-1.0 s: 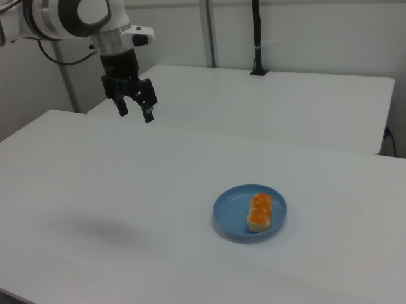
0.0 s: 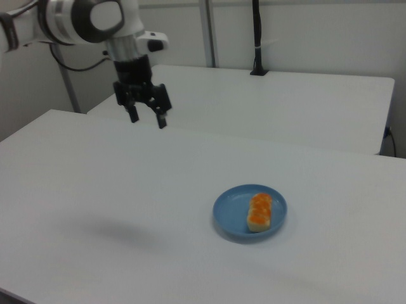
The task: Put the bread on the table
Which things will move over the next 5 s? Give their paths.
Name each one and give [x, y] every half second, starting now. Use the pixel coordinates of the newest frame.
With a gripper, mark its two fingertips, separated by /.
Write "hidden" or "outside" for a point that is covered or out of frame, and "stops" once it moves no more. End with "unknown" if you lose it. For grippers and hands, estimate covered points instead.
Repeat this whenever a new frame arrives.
orange-topped bread roll: [259, 213] [259, 213] [259, 213] [259, 213] [258, 213] [254, 203] [240, 188] [186, 161] [128, 161] [77, 162] [73, 165]
gripper: [160, 126]/[134, 121] [228, 160]/[198, 156] [266, 197]/[235, 194] [271, 212]/[241, 209] [270, 216]/[249, 214] [264, 214]/[255, 214] [249, 192]/[240, 191] [190, 165]/[182, 163] [124, 161]/[117, 160] [76, 167]/[70, 164] [70, 175]/[60, 170]

